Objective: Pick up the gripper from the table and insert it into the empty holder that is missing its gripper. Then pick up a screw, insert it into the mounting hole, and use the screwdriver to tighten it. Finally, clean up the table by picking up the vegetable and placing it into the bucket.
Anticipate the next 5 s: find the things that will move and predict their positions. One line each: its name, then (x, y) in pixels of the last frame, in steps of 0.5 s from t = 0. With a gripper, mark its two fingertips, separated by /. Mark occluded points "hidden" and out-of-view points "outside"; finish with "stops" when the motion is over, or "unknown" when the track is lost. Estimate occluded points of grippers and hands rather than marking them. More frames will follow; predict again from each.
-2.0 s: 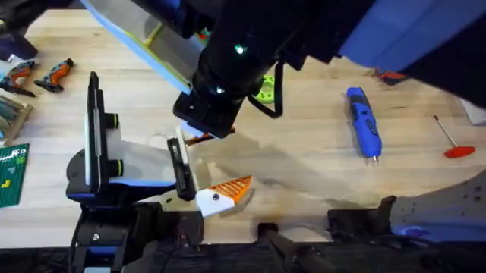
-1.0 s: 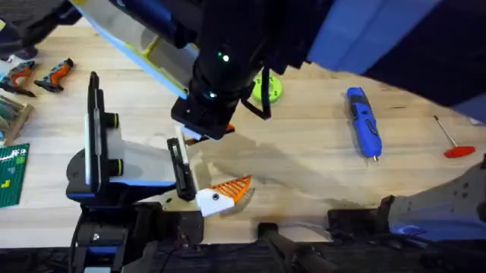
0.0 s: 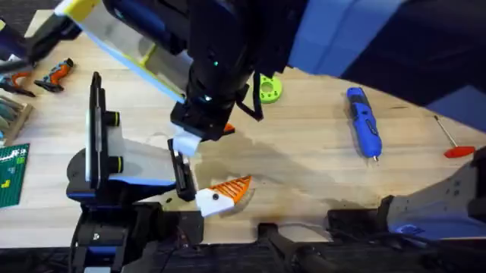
small black screw: hidden hidden (197, 128) (197, 128) (197, 128) (200, 137) (204, 151) stops
left gripper: (235, 130)/(251, 176) (235, 130)/(251, 176) (235, 130)/(251, 177) (235, 130)/(252, 177) (235, 130)/(252, 177) (238, 139)/(248, 167) (243, 151)/(243, 152) stops
right gripper: (189, 134)/(210, 119) (195, 123)/(228, 102) (251, 63)/(290, 41) (322, 87)/(368, 74) (361, 95)/(409, 93) (372, 99)/(420, 102) (370, 101)/(418, 103) (366, 97)/(414, 98) (351, 104)/(398, 101) (344, 112)/(392, 108) (343, 114)/(388, 110)

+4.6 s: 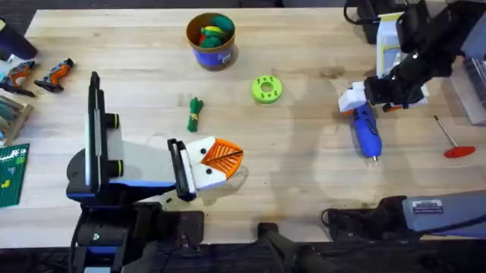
blue electric screwdriver: (364, 124) (364, 124) (363, 124) (362, 124) (367, 97) (366, 20) (311, 0) (270, 0) (249, 23) (229, 47) (222, 57)
right gripper: (343, 114)/(391, 109) (343, 114)/(387, 110) (343, 114)/(383, 111) (349, 113)/(372, 112) (354, 84)/(377, 84) (361, 2)/(383, 5) outside outside outside (215, 36)/(220, 22) (210, 53)/(216, 36)

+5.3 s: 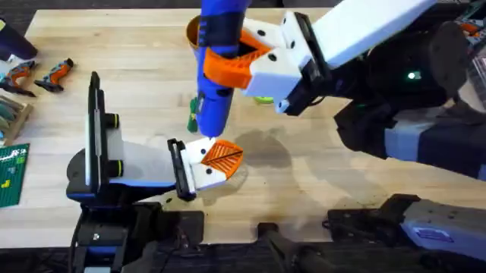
blue electric screwdriver: (219, 61) (214, 67) (208, 78) (204, 83) (204, 83) (199, 82) (195, 82) (193, 85) (193, 84) (211, 72) (257, 43)
right gripper: (205, 67)/(211, 46) (199, 84)/(206, 59) (194, 101)/(200, 73) (191, 108)/(197, 79) (191, 108)/(197, 79) (187, 106)/(193, 78) (183, 106)/(189, 77) (181, 108)/(188, 79) (181, 108)/(188, 78) (197, 87)/(205, 62) (238, 34)/(247, 21)

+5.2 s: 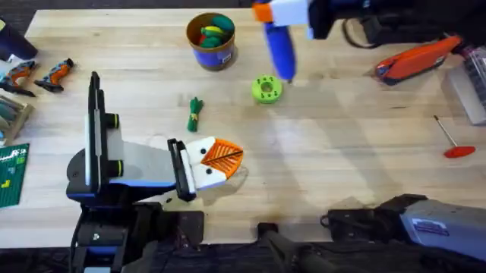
blue electric screwdriver: (275, 32) (300, 50) (324, 68) (334, 75) stops
small black screw: (204, 151) (204, 151) (204, 151) (196, 140) (183, 122) (175, 102) (177, 79) hidden hidden hidden hidden
left gripper: (243, 151)/(243, 152) (243, 151)/(243, 152) (243, 151)/(243, 152) (235, 139)/(243, 150) (223, 118)/(242, 147) (210, 98)/(219, 125) (199, 81)/(162, 75) (194, 96)/(147, 86) (195, 106)/(158, 98) (196, 112)/(172, 106) (197, 118)/(186, 114)
right gripper: (254, 13)/(264, 5) (283, 49)/(288, 26) (311, 85)/(312, 47) (330, 90)/(342, 61) (343, 76)/(376, 70) (349, 79)/(395, 87) (344, 111)/(391, 116) (342, 116)/(390, 120) stops

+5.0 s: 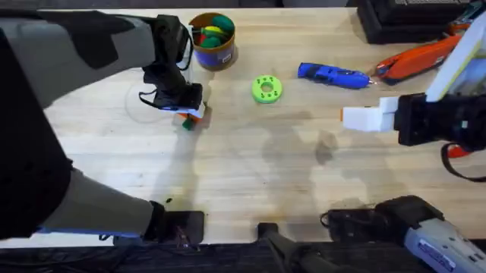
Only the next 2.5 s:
green toy vegetable: (192, 114) (187, 54) (194, 20) (197, 33) (197, 33) hidden
left gripper: (197, 118)/(186, 114) (193, 56)/(181, 53) (202, 18)/(185, 15) (217, 22)/(172, 16) (210, 32)/(163, 24) (203, 46)/(155, 35)

